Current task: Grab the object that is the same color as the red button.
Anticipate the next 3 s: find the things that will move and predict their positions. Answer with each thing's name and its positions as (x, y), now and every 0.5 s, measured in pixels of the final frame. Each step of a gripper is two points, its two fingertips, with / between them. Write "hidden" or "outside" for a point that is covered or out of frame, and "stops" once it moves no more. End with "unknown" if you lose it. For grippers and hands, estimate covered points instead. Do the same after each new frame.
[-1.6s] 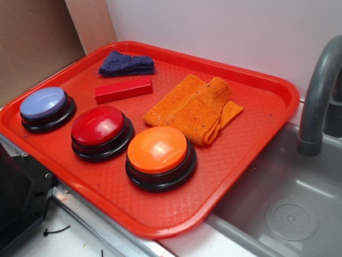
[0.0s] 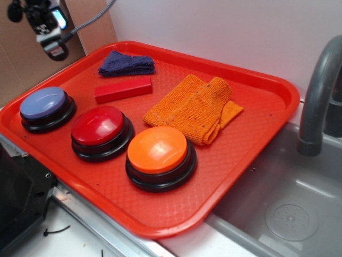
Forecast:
red rectangular block: (123, 89) (123, 89) (122, 90) (121, 90) (120, 90) (119, 37) (119, 5)
robot's right gripper: (67, 30)/(69, 53) (103, 60)/(105, 79) (123, 81)/(125, 100) (131, 86)/(132, 101) (122, 85)/(126, 98) (115, 37)/(129, 47) outside

